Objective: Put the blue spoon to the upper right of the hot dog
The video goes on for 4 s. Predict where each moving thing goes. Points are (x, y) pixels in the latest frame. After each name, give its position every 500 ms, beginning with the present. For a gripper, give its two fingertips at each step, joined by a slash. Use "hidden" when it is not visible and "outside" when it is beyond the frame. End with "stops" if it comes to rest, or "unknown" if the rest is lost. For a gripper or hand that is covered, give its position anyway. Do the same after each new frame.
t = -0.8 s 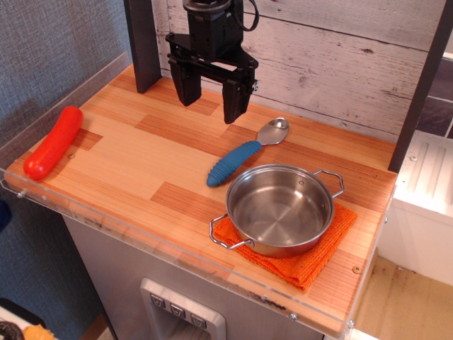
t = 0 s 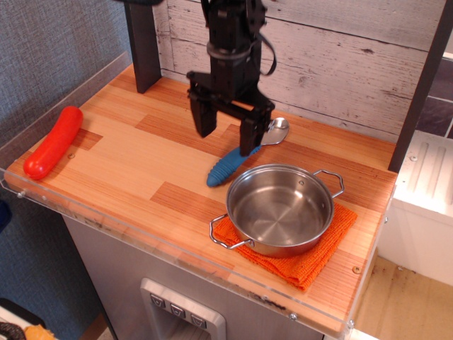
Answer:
blue-handled metal spoon: (248, 149) (246, 148) (246, 147) (246, 151) (193, 137) (170, 126) (147, 115) stops
black robot gripper: (206, 133)/(248, 152) (214, 143)/(254, 162) (229, 149)/(260, 165) (235, 155)/(256, 165) (183, 137)/(202, 145) (160, 127)/(179, 135) (138, 118)/(156, 125) (133, 111)/(167, 123) (153, 121)/(193, 136)

